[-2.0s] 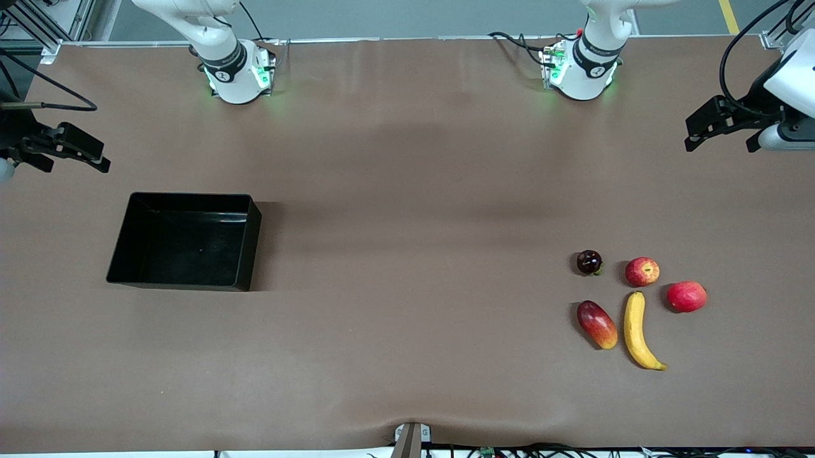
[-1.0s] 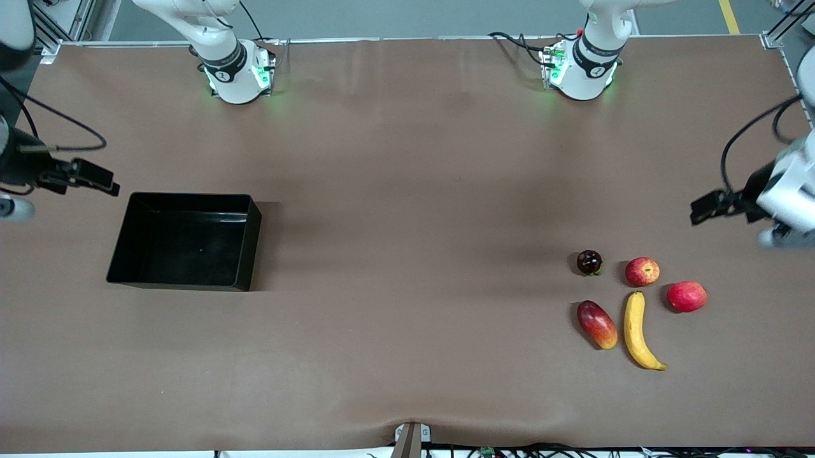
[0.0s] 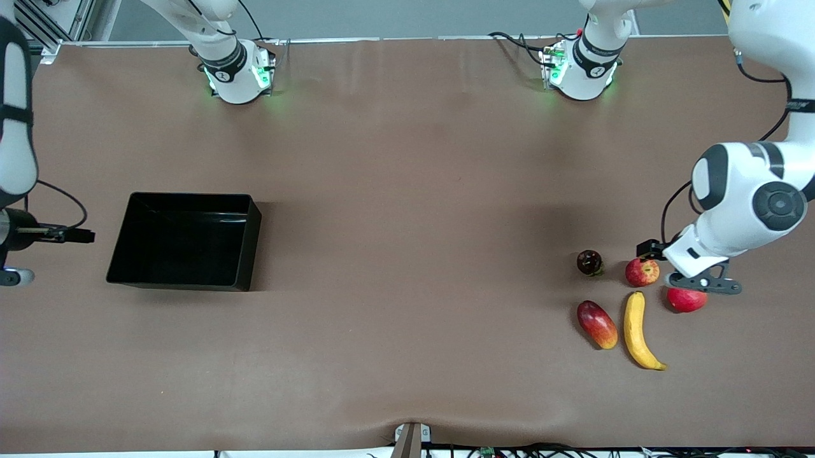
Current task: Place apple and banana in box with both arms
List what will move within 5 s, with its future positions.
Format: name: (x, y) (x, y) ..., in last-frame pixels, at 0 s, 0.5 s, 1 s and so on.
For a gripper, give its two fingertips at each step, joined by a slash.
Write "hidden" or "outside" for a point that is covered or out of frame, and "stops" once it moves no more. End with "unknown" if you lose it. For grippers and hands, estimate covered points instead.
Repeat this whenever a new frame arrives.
black box: (185, 242) (185, 242) (185, 242) (184, 239) (184, 235) (203, 220) (261, 210) (338, 213) (386, 218) (412, 221) (437, 224)
red-yellow apple: (642, 271) (642, 271) (642, 271) (642, 271) (642, 271) (642, 271) (642, 271) (642, 271) (637, 268) (628, 262) (619, 256)
robot's left gripper: (643, 259)/(683, 265) (629, 267)/(667, 273) (634, 272)/(671, 279) (635, 274)/(672, 281) (638, 275)/(676, 281) (635, 275)/(671, 281) (629, 273)/(665, 278) (627, 271)/(661, 276) (630, 273)/(655, 277) (629, 274)/(655, 277) (607, 259)/(634, 257)
robot's right gripper: (48, 233)/(91, 237) (78, 236)/(111, 240) (98, 243)/(127, 246) (124, 242)/(130, 243) (124, 234)/(126, 234) (138, 227)/(140, 227) (189, 221)/(191, 220) (270, 215)/(272, 215) (337, 218)/(338, 218) (369, 228)/(371, 228) (369, 227)/(382, 228)

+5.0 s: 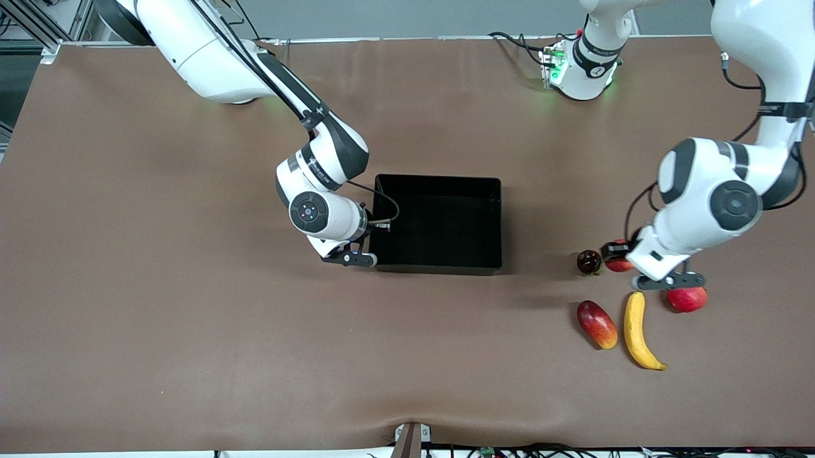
red-yellow apple: (619, 256) (546, 239) (484, 220) hidden hidden hidden hidden (455, 211) stops
robot's left gripper: (607, 259)/(634, 257) (535, 241)/(561, 237) (471, 214)/(497, 213) (452, 217)/(476, 215) (447, 217)/(470, 215) (443, 213)/(466, 211) (444, 219)/(477, 214) (469, 235)/(507, 227) (563, 276)/(606, 272) (612, 315)/(653, 321) (628, 338)/(668, 346)
robot's right gripper: (369, 227)/(382, 228) (344, 223)/(380, 227) (287, 227)/(325, 236) (206, 230)/(244, 244) (92, 225)/(139, 228) (97, 190)/(147, 193) (79, 177)/(129, 178) (49, 173)/(103, 174) (50, 163)/(102, 164) stops

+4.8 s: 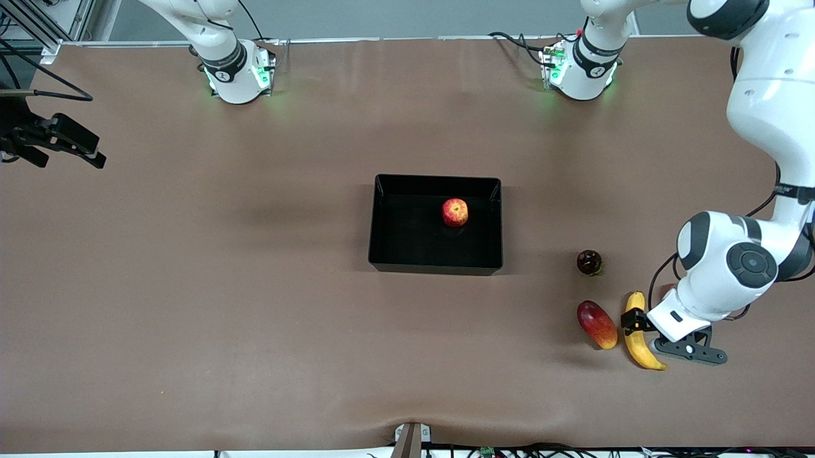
yellow banana: (639, 332) (644, 337) (649, 342) (652, 343) (619, 324) (531, 281) (439, 237) (417, 222) (412, 219) stops
robot's left gripper: (628, 333)/(669, 341) (626, 339)/(659, 346) (634, 342)/(648, 344) (642, 350)/(657, 352) (613, 331)/(628, 332) (519, 291)/(534, 290) (419, 237)/(434, 235) (405, 224)/(419, 222) (399, 220)/(412, 219) stops
robot's right gripper: (49, 163)/(102, 164) (49, 163)/(102, 164) (49, 163)/(102, 163) (60, 163)/(113, 162) (28, 162)/(80, 165) stops

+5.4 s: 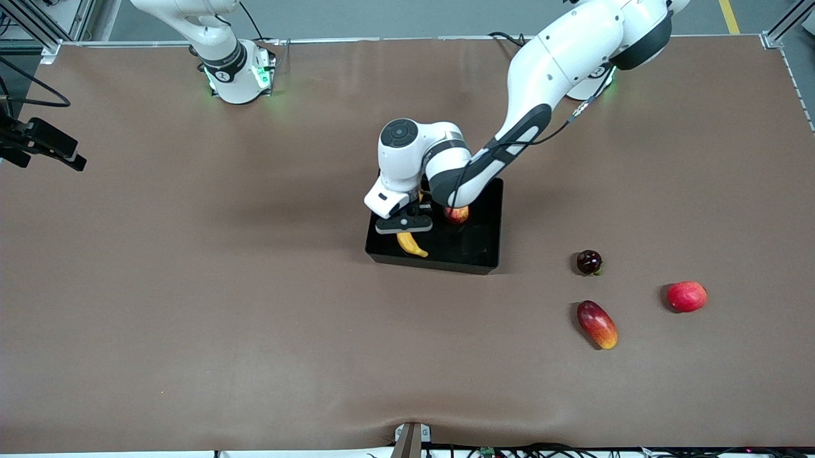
robot's left gripper: (389, 229)/(416, 228) (431, 256)/(469, 248) (518, 247)/(565, 241) (592, 214)/(647, 208) (636, 190)/(693, 187) (665, 158)/(723, 155) (690, 139)/(747, 139) (695, 116)/(752, 117) (700, 119)/(757, 122) (704, 129)/(762, 130) (667, 125)/(723, 127)

